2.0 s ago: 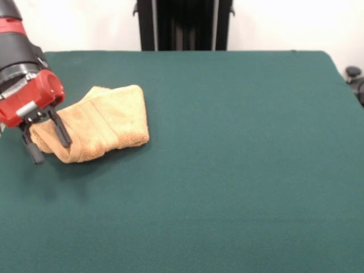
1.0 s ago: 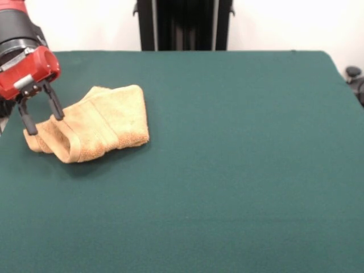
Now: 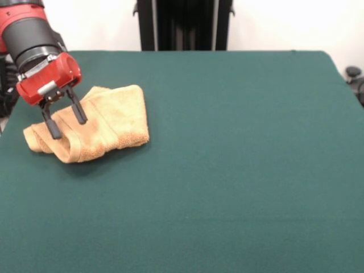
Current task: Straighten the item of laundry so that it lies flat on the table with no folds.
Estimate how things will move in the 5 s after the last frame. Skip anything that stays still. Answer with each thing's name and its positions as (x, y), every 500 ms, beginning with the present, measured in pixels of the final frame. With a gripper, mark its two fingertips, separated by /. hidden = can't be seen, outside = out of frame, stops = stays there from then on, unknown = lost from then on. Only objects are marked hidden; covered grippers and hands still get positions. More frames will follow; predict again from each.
orange towel: (96, 124) (96, 124) (97, 125) (98, 125) (98, 125) (99, 125) (102, 132) (103, 136) (103, 137) (104, 140) (104, 140)
gripper: (81, 121)/(63, 132) (99, 124)/(81, 136) (116, 126)/(99, 139) (117, 131)/(112, 135) (114, 133)/(114, 133) (118, 132)/(118, 132) (148, 126)/(148, 126) (138, 122)/(138, 122) (130, 123)/(130, 123) (126, 122)/(126, 122) (126, 123)/(126, 123)

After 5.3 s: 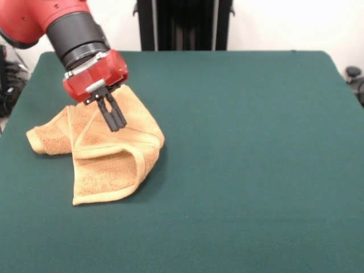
orange towel: (104, 140) (104, 140) (104, 140) (104, 140) (104, 140) (104, 140) (104, 140) (105, 140) (108, 137) (111, 134) (114, 135)
gripper: (121, 125)/(121, 125) (110, 131)/(110, 131) (95, 140)/(95, 140) (35, 135)/(35, 135) (17, 141)/(17, 141) (55, 163)/(55, 163) (89, 172)/(89, 172) (93, 165)/(93, 165) (124, 142)/(124, 142) (132, 131)/(132, 131) (139, 134)/(139, 134)

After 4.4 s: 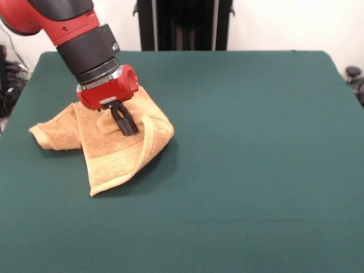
orange towel: (110, 134) (112, 135) (123, 136) (130, 132) stops
gripper: (131, 132)/(131, 132) (135, 130)/(135, 130) (171, 142)/(171, 142) (190, 127)/(190, 127) (191, 125)/(191, 125) (194, 124)/(194, 124) (210, 113)/(210, 113) (222, 95)/(222, 95) (182, 105)/(182, 105) (120, 110)/(120, 110) (57, 138)/(57, 138)

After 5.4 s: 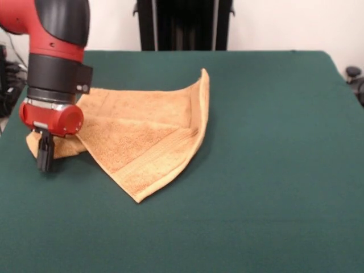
gripper: (43, 165)/(43, 165) (52, 181)/(52, 181) (49, 180)/(49, 180) (34, 149)/(34, 149) (27, 126)/(27, 126) (66, 126)/(66, 126) (95, 126)/(95, 126) (99, 130)/(99, 130) (105, 138)/(105, 138) (112, 146)/(112, 146) (128, 155)/(128, 155)

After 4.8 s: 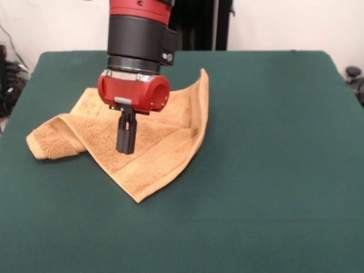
orange towel: (130, 133) (130, 133) (130, 133) (130, 133) (128, 132) (124, 132) (121, 133) stops
gripper: (125, 152)/(125, 152) (136, 160)/(136, 160) (155, 157)/(155, 157) (156, 163)/(156, 163) (132, 166)/(132, 166) (95, 164)/(95, 164) (70, 167)/(70, 167) (66, 170)/(66, 170) (44, 175)/(44, 175) (25, 169)/(25, 169) (42, 166)/(42, 166)

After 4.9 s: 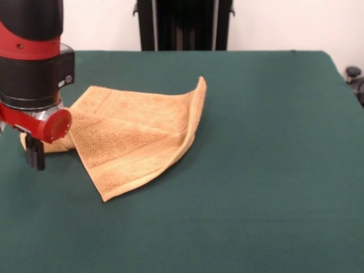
gripper: (32, 166)/(32, 166) (69, 170)/(69, 170) (86, 175)/(86, 175) (87, 176)/(87, 176) (90, 176)/(90, 176) (95, 174)/(95, 174) (104, 174)/(104, 174) (120, 184)/(120, 184) (123, 185)/(123, 185) (92, 166)/(92, 166) (90, 151)/(90, 151)

